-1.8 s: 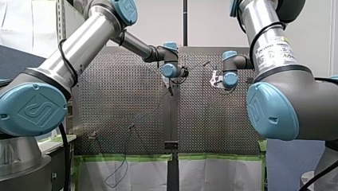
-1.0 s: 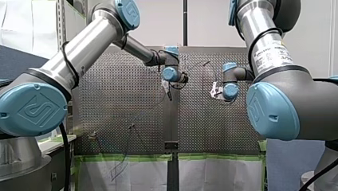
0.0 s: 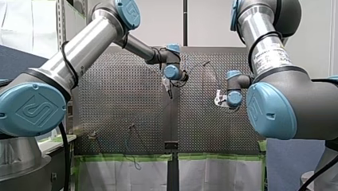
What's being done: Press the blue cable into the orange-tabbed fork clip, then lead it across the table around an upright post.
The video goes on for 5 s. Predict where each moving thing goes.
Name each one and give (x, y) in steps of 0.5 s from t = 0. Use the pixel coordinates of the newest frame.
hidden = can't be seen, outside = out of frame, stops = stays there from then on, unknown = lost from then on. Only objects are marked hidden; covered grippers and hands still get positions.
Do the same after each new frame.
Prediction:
blue cable: (151, 117) (154, 116) (158, 114) (162, 113) (165, 112) (166, 111) (168, 110) (169, 109) stops
robot's right gripper: (233, 105) (237, 108) (238, 119) (239, 132) (244, 139) (248, 146) (249, 148) (250, 150) (250, 149) (250, 155) (252, 158)

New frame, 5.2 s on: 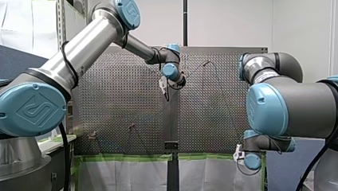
blue cable: (171, 108) (171, 108) (171, 109) (171, 110) (171, 111) (172, 111) (172, 111) (172, 112) (173, 116) (174, 127) (165, 151)
robot's left gripper: (183, 82) (182, 82) (182, 81) (187, 75) (192, 68) (194, 61) (194, 60) (192, 70) (195, 79) (210, 72) (195, 58)
robot's right gripper: (255, 160) (259, 165) (249, 161) (246, 155) stops

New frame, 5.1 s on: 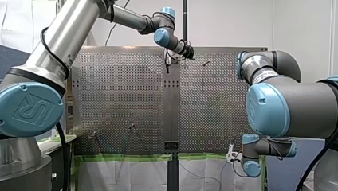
blue cable: (164, 156) (162, 160) (160, 163) (160, 164) (160, 164) (160, 164) (162, 163) (163, 162) (165, 160) (168, 153) (168, 145)
robot's left gripper: (193, 54) (189, 51) (191, 51) (188, 53) (184, 56) stops
robot's right gripper: (244, 155) (244, 155) (244, 155) (243, 155) (243, 155) (243, 155) (241, 151) (240, 143) (236, 128) (234, 108) (231, 91)

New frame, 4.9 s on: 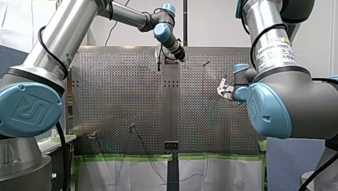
blue cable: (168, 146) (169, 139) (170, 133) (170, 128) (171, 126) (170, 126) (169, 125) (168, 124) stops
robot's left gripper: (183, 57) (183, 57) (182, 57) (182, 57) (186, 59) (195, 55) (200, 52) (203, 53) (207, 57) (200, 58) (198, 57)
robot's right gripper: (231, 95) (232, 80) (234, 67) (235, 50) (234, 48) (231, 46) (227, 45) (224, 44) (221, 43) (220, 41) (219, 40)

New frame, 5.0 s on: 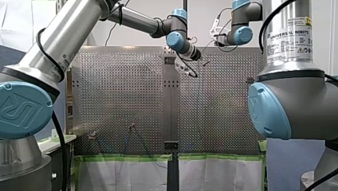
blue cable: (166, 123) (162, 122) (161, 120) (160, 119) (159, 119) (159, 119) (160, 121) (161, 122) (161, 120) (163, 118) (164, 117)
robot's left gripper: (198, 57) (195, 58) (191, 56) (186, 51) (183, 49) (184, 49) (188, 61) (190, 69) stops
robot's right gripper: (219, 40) (219, 40) (220, 40) (222, 44) (222, 42) (224, 50) (226, 58) (227, 72) (226, 90) (227, 103) (228, 116)

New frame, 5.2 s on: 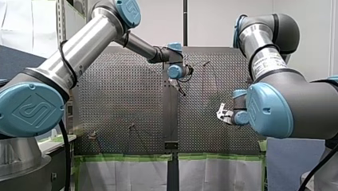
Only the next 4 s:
blue cable: (165, 116) (166, 114) (168, 112) stops
robot's left gripper: (190, 69) (190, 70) (190, 70) (190, 70) (190, 70) (191, 70) (190, 72) (190, 77) (181, 82)
robot's right gripper: (229, 120) (231, 135) (234, 145) (235, 147) (236, 151) stops

